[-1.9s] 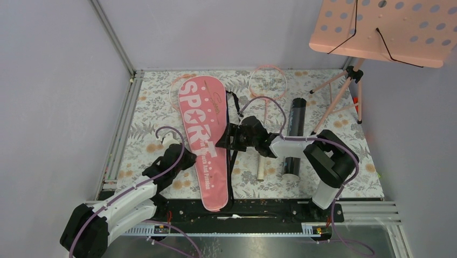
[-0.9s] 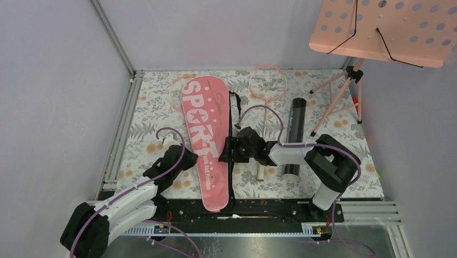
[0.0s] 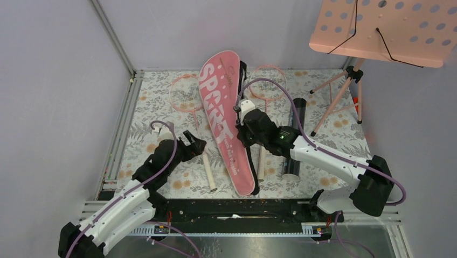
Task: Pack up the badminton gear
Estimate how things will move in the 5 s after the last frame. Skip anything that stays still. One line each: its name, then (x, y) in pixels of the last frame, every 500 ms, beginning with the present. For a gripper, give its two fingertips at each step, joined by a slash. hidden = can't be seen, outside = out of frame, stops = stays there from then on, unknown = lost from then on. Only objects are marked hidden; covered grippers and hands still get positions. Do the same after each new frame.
pink racket bag: (227, 120) (231, 124) (233, 125) (233, 126) (232, 127) (231, 131) (230, 135) stops
robot's left gripper: (190, 147)/(205, 141) (203, 128)/(220, 122) (216, 117)/(231, 111) (220, 119)/(229, 116) (227, 118)/(228, 118) (223, 125)/(224, 125) (224, 127)/(225, 127) stops
robot's right gripper: (239, 136)/(239, 136) (246, 144)/(246, 144) (243, 146)/(243, 146) (243, 147)/(243, 147) (236, 153)/(245, 143) (240, 132)/(260, 126) (225, 110)/(245, 106) (224, 105)/(244, 102) (223, 111)/(240, 108) (220, 112)/(238, 107) (217, 107)/(235, 102)

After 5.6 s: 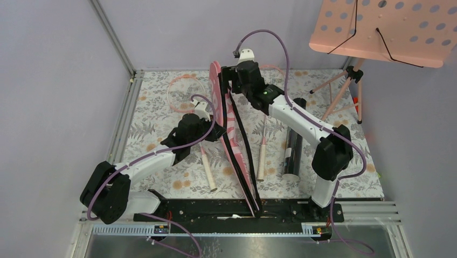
pink racket bag: (232, 138) (232, 140) (233, 143) (233, 145) (234, 149) (235, 152) (231, 151) (225, 149) (220, 149) (213, 148) (215, 141)
robot's left gripper: (225, 129)/(226, 130) (225, 130)/(226, 130) (225, 130)/(226, 130) (223, 133)/(228, 133) (221, 135)/(232, 136) (213, 131)/(230, 133) (218, 138)/(219, 138) (194, 138)/(195, 138) (193, 137)/(194, 137) (194, 134)/(195, 134) (201, 123)/(202, 123)
robot's right gripper: (223, 83)/(243, 80) (223, 84)/(242, 81) (224, 101)/(241, 98) (236, 110)/(236, 110) (236, 113)/(236, 112) (235, 114)/(235, 114) (238, 114)/(238, 114) (242, 116)/(254, 110) (243, 116)/(260, 108) (253, 125)/(272, 124) (256, 132)/(273, 134)

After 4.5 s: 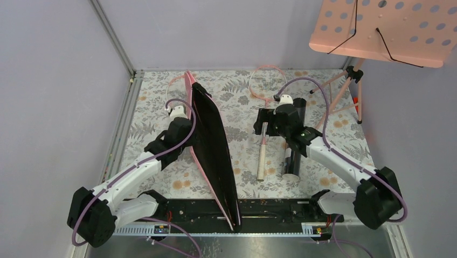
pink racket bag: (213, 148) (215, 140) (216, 140) (216, 138) (217, 136) stops
pink badminton racket: (266, 122) (266, 122) (266, 122) (266, 127) (266, 131) (266, 133) (266, 133) (267, 127) (263, 125) (254, 140) (244, 147)
pink badminton racket: (197, 131) (197, 131) (197, 131) (197, 131) (196, 131) (194, 132) (193, 133) (192, 133) (192, 133) stops
robot's left gripper: (194, 134)/(195, 133) (201, 124)/(202, 124) (203, 123)/(204, 122) (203, 122)/(204, 122) (205, 118)/(206, 118) (205, 117)/(205, 117) (205, 118)/(206, 118) (205, 118)/(205, 118) (206, 116)/(207, 116) (203, 108)/(204, 108) (210, 114)/(211, 114)
robot's right gripper: (255, 125)/(274, 125) (256, 133)/(273, 135) (259, 136)/(268, 137) (264, 137)/(264, 137) (270, 127)/(270, 127) (268, 137)/(275, 137) (264, 138)/(269, 138) (269, 138)/(269, 138) (268, 139)/(268, 139) (261, 156)/(261, 156) (245, 153)/(245, 153)

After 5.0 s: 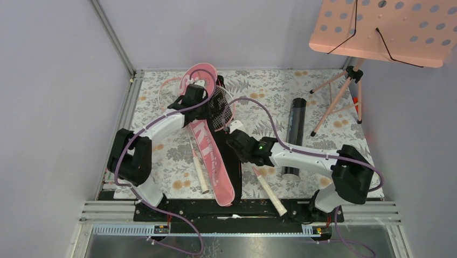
pink racket bag: (215, 134) (220, 143) (217, 133) (218, 137) (226, 147) (225, 146) (218, 142) (217, 136) (218, 127) (230, 144) (230, 145)
pink badminton racket: (243, 147) (235, 145) (226, 141) (224, 144) (231, 152) (230, 151) (224, 147) (221, 143) (221, 137) (235, 152) (236, 153)
pink badminton racket: (189, 135) (189, 135) (188, 135) (182, 135) (182, 135) (182, 135) (182, 135) (181, 136) (177, 136) stops
robot's left gripper: (211, 114)/(212, 114) (218, 123)/(218, 123) (221, 119)/(221, 119) (222, 122)/(222, 122) (225, 125)/(226, 125) (226, 126)/(226, 125) (220, 125)/(220, 125) (222, 122)/(222, 122) (223, 115)/(223, 115) (231, 122)/(231, 122) (233, 123)/(233, 122)
robot's right gripper: (243, 153)/(243, 153) (232, 147)/(232, 147) (223, 141)/(223, 141) (219, 143)/(221, 143) (227, 163)/(236, 162) (230, 170)/(231, 169) (222, 165)/(222, 165) (219, 162)/(219, 162) (218, 154)/(218, 154) (228, 142)/(239, 142) (250, 152)/(265, 152)

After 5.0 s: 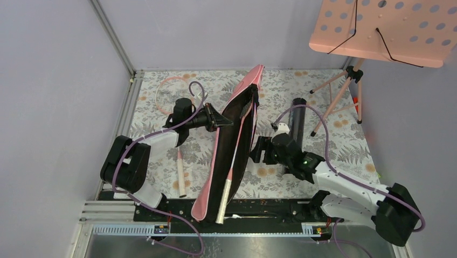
pink racket bag: (230, 145) (229, 145) (229, 145) (229, 144) (230, 145) (232, 148) (248, 154) (247, 150) (246, 146) (244, 145) (243, 143)
pink badminton racket: (236, 153) (234, 152) (236, 153) (234, 151) (236, 153) (238, 155) hidden hidden (245, 153) (244, 152) (243, 149)
robot's left gripper: (233, 123)/(233, 122) (233, 123)/(233, 122) (232, 123)/(232, 122) (232, 123)/(232, 122) (232, 123)/(232, 123) (228, 127)/(231, 125) (220, 158)/(234, 158) (195, 157)/(214, 153) (166, 152)/(184, 142) (170, 141)/(186, 135) (173, 137)/(184, 133)
robot's right gripper: (250, 154)/(264, 154) (242, 158)/(253, 158) (247, 158)/(259, 159) (240, 157)/(252, 157) (244, 160)/(253, 161) (243, 158)/(243, 158) (247, 158)/(247, 158) (248, 149)/(248, 149) (253, 152)/(253, 152) stops

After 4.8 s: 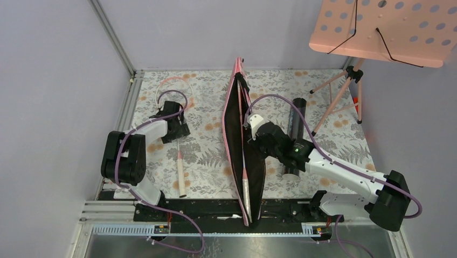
pink racket bag: (243, 143) (242, 145) (241, 138) (239, 130) (235, 126) (232, 121) (235, 116) (236, 120) (232, 137) (230, 139) (225, 139)
pink badminton racket: (243, 148) (242, 150) (243, 143) (242, 135) (239, 130) (236, 125) (239, 120) hidden hidden hidden hidden
pink badminton racket: (177, 136) (179, 135) (182, 125) (186, 123) (192, 138) (198, 152) (203, 159) (212, 155) (226, 139) (225, 140) (226, 144)
robot's left gripper: (171, 140)/(185, 135) (178, 135)/(181, 134) (183, 135)/(184, 135) (190, 134)/(190, 134) (191, 149)/(191, 149) (199, 157)/(199, 157) (202, 163)/(202, 163) (212, 156)/(213, 156) (228, 130)/(228, 130) (225, 134)/(226, 134) (226, 135)/(227, 134)
robot's right gripper: (253, 147)/(253, 147) (251, 148)/(251, 148) (254, 143)/(254, 143) (252, 131)/(252, 131) (243, 118)/(243, 118) (240, 114)/(240, 114) (243, 104)/(243, 104) (240, 113)/(240, 113) (233, 136)/(233, 136) (229, 139)/(229, 139) (227, 138)/(228, 138)

